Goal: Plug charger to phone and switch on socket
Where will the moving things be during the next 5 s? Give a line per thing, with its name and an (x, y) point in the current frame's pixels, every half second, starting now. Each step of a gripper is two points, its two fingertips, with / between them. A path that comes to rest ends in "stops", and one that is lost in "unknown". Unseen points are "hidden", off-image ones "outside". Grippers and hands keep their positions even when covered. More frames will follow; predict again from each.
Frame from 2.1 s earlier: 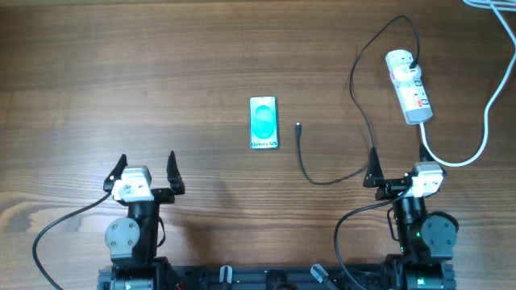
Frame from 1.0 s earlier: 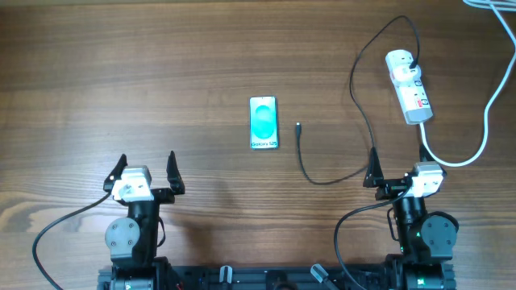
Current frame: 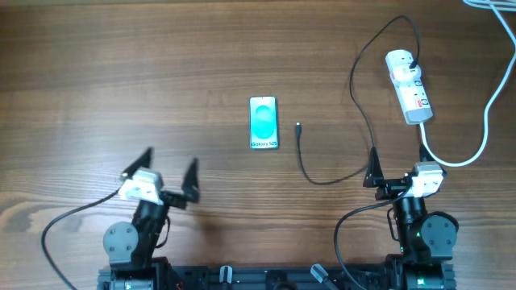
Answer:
robot's left gripper: (156, 148)/(197, 159) (177, 161)/(215, 207) (162, 105)/(203, 147) (198, 95)/(238, 96) (232, 104)/(276, 104) (243, 97)/(285, 94) (245, 105)/(284, 101) (245, 118)/(282, 114) (246, 118)/(283, 117) (247, 116)/(283, 114) (246, 123)/(281, 122)

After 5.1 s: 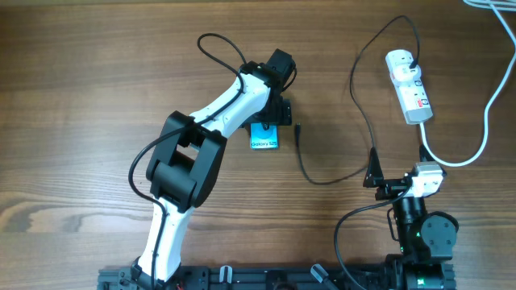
robot's left gripper: (246, 123)/(281, 122) (246, 122)/(281, 122) (249, 122)/(278, 122) (251, 122)/(276, 122) (251, 123)/(276, 123) (251, 129)/(276, 129) (255, 129)/(281, 128) (250, 132)/(283, 131) (252, 133)/(285, 134) (254, 133)/(281, 133) (256, 133)/(279, 133)

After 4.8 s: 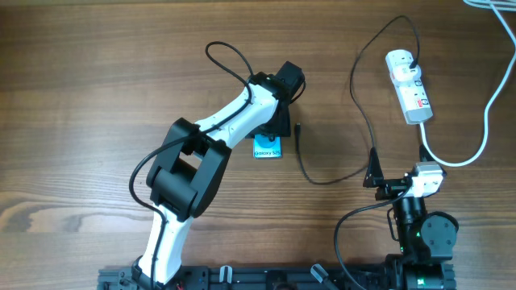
blue-screen Galaxy phone: (267, 132) (265, 132) (258, 114) (250, 97) (248, 84) (252, 81) (252, 81) (252, 81) hidden hidden hidden
robot's left gripper: (256, 133)/(279, 133) (254, 133)/(277, 132) (260, 133)/(282, 126) (258, 110)/(269, 92) (243, 91)/(246, 68) (252, 92)/(254, 69) (252, 92)/(254, 69) (252, 92)/(254, 69) (257, 97)/(262, 73) stops
robot's right gripper: (374, 149)/(419, 146) (374, 149)/(418, 146) (374, 149)/(418, 146) (373, 149)/(418, 146) (374, 148)/(419, 145) (367, 155)/(361, 153) (359, 160)/(365, 149) (249, 149)/(292, 130) (240, 93)/(288, 95) (240, 96)/(274, 98) (247, 88)/(273, 91)

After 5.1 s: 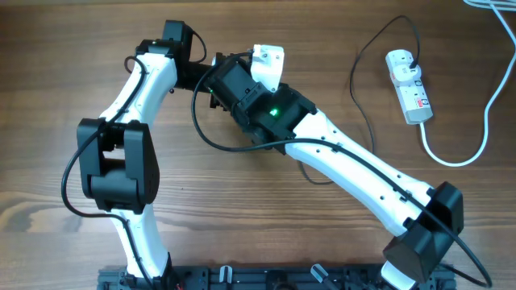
blue-screen Galaxy phone: hidden hidden hidden hidden hidden hidden hidden hidden (255, 90) (226, 94) (178, 101)
robot's left gripper: (258, 98)/(263, 74) (258, 99)/(263, 74) (259, 99)/(264, 74) (259, 99)/(264, 68) (261, 90)/(263, 72) (261, 89)/(263, 73) (262, 85)/(263, 75) (261, 79)/(261, 79) (259, 82)/(259, 81) (231, 80)/(231, 80) (176, 94)/(176, 94)
robot's right gripper: (249, 87)/(272, 89) (258, 86)/(267, 88) (261, 87)/(262, 87) (277, 82)/(278, 83) (269, 88)/(269, 89) (265, 85)/(265, 86) (265, 84)/(265, 85) (261, 72)/(264, 92) (311, 46)/(356, 73) (320, 98)/(360, 109) (291, 133)/(320, 136)

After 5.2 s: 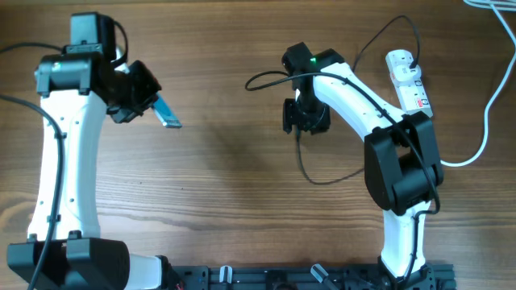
blue-screen Galaxy phone: (159, 104) (159, 102) (159, 102) (159, 102) (159, 102) (165, 88) (194, 60) (229, 52) (240, 57) stops
black charger cable: (360, 110) (360, 110) (360, 110) (360, 110) (360, 110) (360, 111) (347, 110) (333, 105) (330, 102) stops
robot's left gripper: (155, 99)/(155, 99) (154, 98)/(154, 97) (154, 97)/(154, 97) (154, 97)/(154, 97) (154, 97)/(154, 97) (154, 97)/(154, 97) (188, 50)/(188, 50) (241, 54)/(241, 54) (248, 60)/(248, 60) (238, 56)/(238, 55) (240, 56)/(240, 55)
robot's right gripper: (290, 131)/(310, 132) (296, 138)/(307, 139) (296, 136)/(305, 136) (296, 138)/(302, 138) (297, 138)/(301, 138) (298, 139)/(299, 139) (284, 127)/(285, 127) (255, 138)/(255, 137) (253, 126)/(254, 126) (255, 120)/(256, 120) (249, 122)/(249, 122)

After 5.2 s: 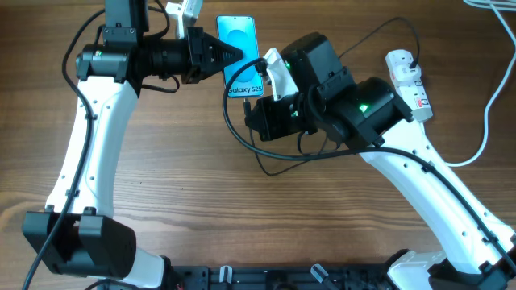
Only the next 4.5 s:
blue-screen Galaxy phone: (240, 56) (240, 56) (241, 57) (242, 58) (245, 58) (246, 59) (243, 59) (242, 62) (244, 69) (268, 106)
black charger cable: (329, 100) (329, 100) (329, 100) (329, 100) (330, 100) (330, 101) (329, 100) (329, 101) (331, 103) (335, 113)
robot's left gripper: (240, 56)/(240, 56) (240, 56)/(240, 56) (240, 57)/(240, 57) (245, 58)/(245, 58) (245, 58)/(245, 58) (247, 60)/(247, 60) (244, 61)/(244, 60) (242, 61)/(243, 61) (243, 70)/(244, 70) (267, 105)/(267, 105)
robot's right gripper: (248, 121)/(249, 121) (248, 121)/(249, 121) (249, 120)/(250, 120) (250, 121)/(250, 121) (251, 121)/(251, 121) (251, 122)/(252, 122) (248, 118)/(249, 117) (246, 112)/(250, 111) (252, 106)/(279, 102) (337, 83)/(370, 92)

